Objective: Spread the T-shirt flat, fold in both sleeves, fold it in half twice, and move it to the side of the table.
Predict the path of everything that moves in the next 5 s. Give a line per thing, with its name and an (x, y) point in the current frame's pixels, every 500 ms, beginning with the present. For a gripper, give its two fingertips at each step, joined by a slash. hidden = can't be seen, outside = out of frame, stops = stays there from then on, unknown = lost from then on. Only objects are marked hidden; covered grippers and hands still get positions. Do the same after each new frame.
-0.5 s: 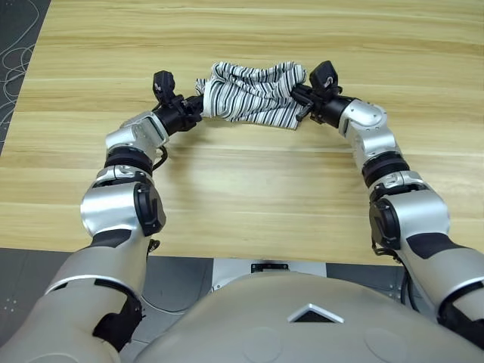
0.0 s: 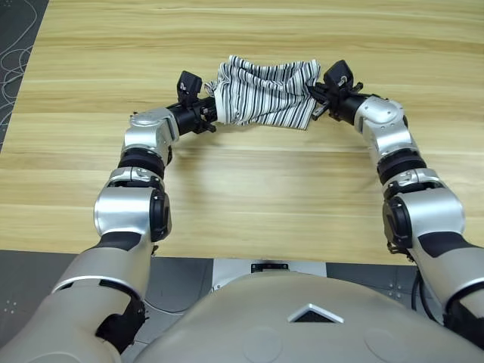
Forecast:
black and white striped T-shirt: (265, 93) (264, 93) (263, 92) (262, 92) (262, 92) (262, 95) (261, 106) (264, 126) (266, 132) stops
left gripper: (231, 104)/(232, 107) (237, 91)/(246, 99) (243, 78)/(260, 90) (250, 71)/(272, 87) (258, 87)/(277, 99) (262, 97)/(280, 109) (259, 111)/(278, 126) (262, 132)/(281, 147) (262, 136)/(283, 153) (235, 96)/(260, 108) (208, 56)/(237, 63)
right gripper: (306, 89)/(307, 86) (298, 89)/(303, 80) (291, 89)/(299, 74) (283, 89)/(293, 69) (270, 92)/(279, 71) (270, 87)/(279, 67) (278, 78)/(289, 58) (259, 123)/(267, 104) (268, 119)/(277, 102) (264, 116)/(273, 99) (260, 113)/(269, 96)

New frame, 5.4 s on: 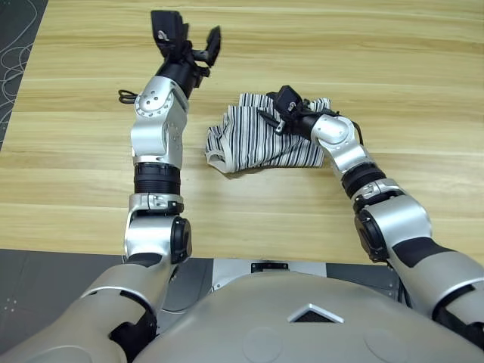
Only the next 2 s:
black and white striped T-shirt: (267, 134) (293, 129) (389, 136) (428, 139) (429, 139)
left gripper: (187, 23)/(219, 26) (140, 38)/(167, 35) (117, 64)/(145, 57) (120, 67)/(150, 60) (142, 54)/(173, 50)
right gripper: (257, 110)/(266, 94) (281, 114)/(293, 98) (391, 117)/(410, 109) (429, 98)/(449, 96) (418, 64)/(437, 68)

